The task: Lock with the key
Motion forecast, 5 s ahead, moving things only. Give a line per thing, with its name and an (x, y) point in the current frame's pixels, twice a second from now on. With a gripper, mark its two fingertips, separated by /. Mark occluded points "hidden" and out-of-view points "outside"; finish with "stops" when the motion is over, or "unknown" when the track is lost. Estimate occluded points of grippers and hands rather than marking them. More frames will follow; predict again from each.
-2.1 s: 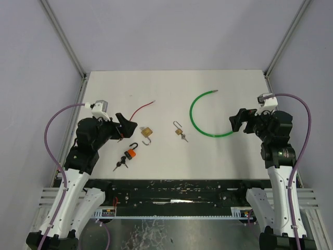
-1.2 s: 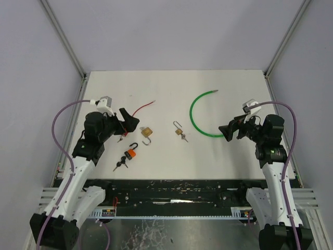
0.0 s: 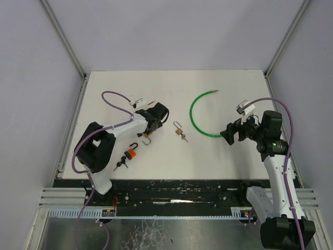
large brass padlock with key: (147, 134) (147, 134) (147, 134) (147, 134) (148, 134) (148, 134) (148, 135) (153, 131) (165, 124) (178, 128) (187, 130)
robot's left gripper: (140, 132)/(153, 125) (140, 135)/(150, 129) (140, 134)/(150, 128) (142, 133)/(151, 128) (144, 134)/(153, 128) (144, 133)/(153, 128) (145, 132)/(152, 128) (148, 127)/(156, 125) (167, 117)/(175, 116) (176, 125)/(184, 123) (185, 126)/(192, 123)
robot's right gripper: (221, 132)/(235, 122) (221, 132)/(235, 122) (221, 132)/(235, 122) (221, 133)/(234, 122) (220, 133)/(234, 123) (220, 133)/(234, 123) (220, 133)/(233, 123) (215, 137)/(225, 125) (200, 134)/(205, 120) (194, 133)/(200, 122) (191, 135)/(196, 126)

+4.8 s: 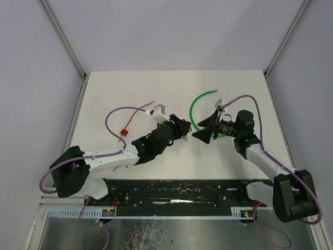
large brass padlock with key: (186, 130) (189, 131) (192, 132) (193, 133) (194, 134) (194, 135) (194, 137) stops
robot's left gripper: (183, 126)/(190, 123) (187, 127)/(194, 124) (188, 128)/(195, 125) (186, 130)/(196, 125) (176, 131)/(186, 130) (173, 134)/(180, 145) (182, 135)/(186, 142) (191, 135)/(193, 139) (194, 135)/(194, 137) (193, 136)/(194, 137) (191, 136)/(192, 137)
robot's right gripper: (192, 134)/(198, 124) (191, 133)/(196, 125) (192, 131)/(194, 129) (192, 132)/(193, 130) (195, 132)/(196, 130) (196, 135)/(197, 133) stops

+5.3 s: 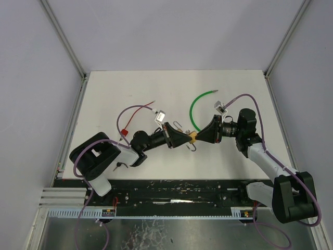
large brass padlock with key: (193, 139) (193, 139) (192, 139) (188, 139) (183, 138) (186, 136) (194, 134) (193, 133) (193, 133) (194, 134) (195, 135)
robot's left gripper: (191, 136)/(192, 137) (192, 136)/(193, 137) (193, 136)/(194, 136) (188, 137)/(189, 137) (183, 139)/(185, 139) (187, 134)/(189, 133) (193, 132)/(195, 131) (193, 132)/(195, 131) (193, 131)/(195, 131) (188, 132)/(196, 129) (171, 137)/(185, 142)
robot's right gripper: (195, 137)/(196, 135) (195, 137)/(195, 135) (195, 137)/(195, 136) (195, 140)/(196, 131) (198, 147)/(201, 130) (199, 151)/(199, 135) (194, 149)/(195, 138) (193, 148)/(193, 141) (193, 145)/(193, 145) (196, 142)/(196, 142) (198, 142)/(198, 142)

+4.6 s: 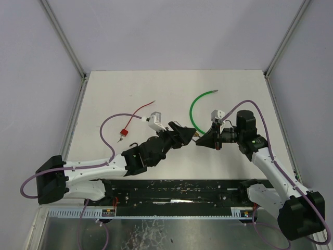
large brass padlock with key: (194, 134) (196, 136) (196, 140) (197, 142) (197, 143) (197, 143) (197, 143) (194, 146) (187, 145) (186, 143) (191, 141)
robot's left gripper: (186, 133)/(196, 130) (169, 138)/(183, 149) (176, 133)/(184, 150) (190, 137)/(192, 151) (194, 138)/(195, 148) (196, 139)/(196, 146) (197, 141)/(197, 143) (192, 144)/(193, 145) (185, 142)/(185, 144) (183, 141)/(183, 143) (191, 138)/(191, 140)
robot's right gripper: (196, 142)/(196, 142) (199, 142)/(199, 142) (201, 147)/(201, 147) (201, 148)/(201, 148) (201, 148)/(201, 148) (200, 149)/(200, 149) (201, 149)/(201, 149) (201, 152)/(200, 144) (202, 153)/(201, 134) (204, 154)/(203, 134) (200, 149)/(200, 140)

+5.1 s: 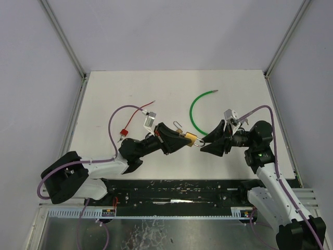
robot's left gripper: (192, 138)/(192, 140) (194, 138)/(194, 140) (194, 138)/(194, 140) (194, 139)/(195, 141) (196, 140)/(196, 142) (196, 139)/(197, 142) (191, 134)/(193, 142) (174, 130)/(179, 148) (181, 132)/(186, 152) (186, 138)/(189, 155) (184, 140)/(187, 155)
robot's right gripper: (200, 148)/(200, 140) (200, 146)/(199, 143) (199, 145)/(199, 144) (199, 146)/(199, 145) (200, 147)/(200, 146) (200, 147)/(200, 146) (201, 145)/(201, 145) (200, 147)/(200, 146) (201, 149)/(200, 148) stops

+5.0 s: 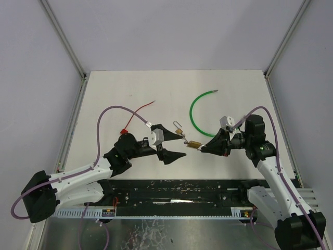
large brass padlock with key: (196, 145) (196, 146) (196, 146) (197, 147) (195, 149) (191, 149) (187, 149) (187, 148) (190, 147) stops
robot's left gripper: (184, 139)/(187, 155) (181, 137)/(186, 156) (191, 140)/(193, 154) (196, 146)/(196, 152) (194, 149)/(194, 152) (186, 152)/(186, 155) (184, 150)/(185, 153) (187, 148)/(188, 151) (189, 148)/(190, 151) (190, 148)/(191, 151) (183, 138)/(186, 151)
robot's right gripper: (201, 149)/(201, 148) (201, 150)/(201, 149) (201, 150)/(201, 149) (202, 150)/(202, 149) (202, 151)/(201, 149) (203, 156)/(202, 136) (204, 154)/(201, 136) (201, 152)/(200, 141) (199, 147)/(199, 146) (199, 147)/(199, 146) (201, 144)/(201, 143)

